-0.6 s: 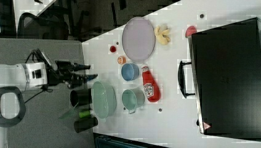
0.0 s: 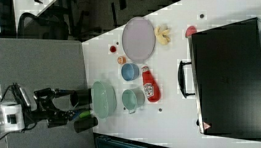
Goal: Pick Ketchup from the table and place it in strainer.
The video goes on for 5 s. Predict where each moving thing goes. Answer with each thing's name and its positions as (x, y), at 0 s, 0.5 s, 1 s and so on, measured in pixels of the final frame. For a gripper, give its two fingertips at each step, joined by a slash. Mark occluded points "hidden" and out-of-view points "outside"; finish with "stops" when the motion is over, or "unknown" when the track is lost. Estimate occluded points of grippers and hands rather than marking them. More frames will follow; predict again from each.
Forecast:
red ketchup bottle: (150, 85) (150, 85) (150, 85) (150, 85) (150, 85) (150, 84) (143, 84) (126, 85) (108, 92) (90, 101) (90, 104)
black robot gripper: (75, 92)/(79, 113) (95, 90)/(100, 103) (116, 89)/(121, 92) (131, 89)/(137, 88) (143, 89)/(150, 88) (149, 88)/(155, 88) (143, 89)/(149, 88) (126, 90)/(131, 90) (109, 97)/(113, 97) (91, 106)/(94, 106) (91, 107)/(93, 108)

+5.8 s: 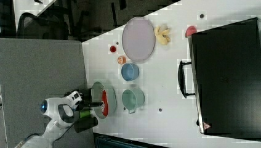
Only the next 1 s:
black robot gripper: (102, 103)/(103, 104) (92, 91)/(98, 96) (83, 80)/(93, 90)

